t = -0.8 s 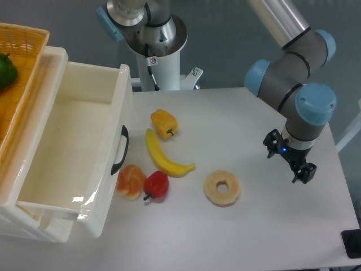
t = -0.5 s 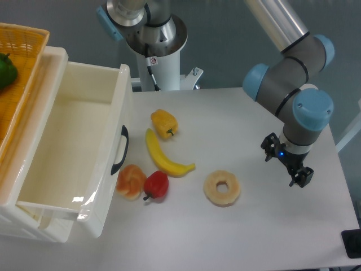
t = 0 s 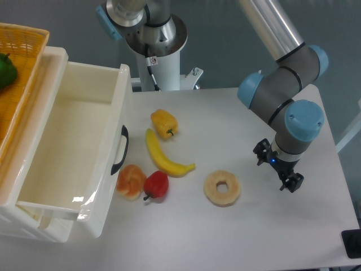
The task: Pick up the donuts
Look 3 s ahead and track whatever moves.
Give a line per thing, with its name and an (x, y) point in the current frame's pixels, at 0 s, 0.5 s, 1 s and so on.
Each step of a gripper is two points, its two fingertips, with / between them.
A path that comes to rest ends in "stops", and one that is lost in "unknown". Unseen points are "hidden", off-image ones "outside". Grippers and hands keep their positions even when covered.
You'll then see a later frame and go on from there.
tan ring donut: (222, 188) (222, 188) (222, 188) (222, 188) (222, 188) (224, 190) (230, 193)
gripper: (281, 188)/(261, 165) (283, 185)/(260, 165) (266, 190)/(240, 174) (253, 196)/(227, 181) (248, 199)/(223, 184) (240, 196)/(231, 191) (239, 195)/(238, 194)

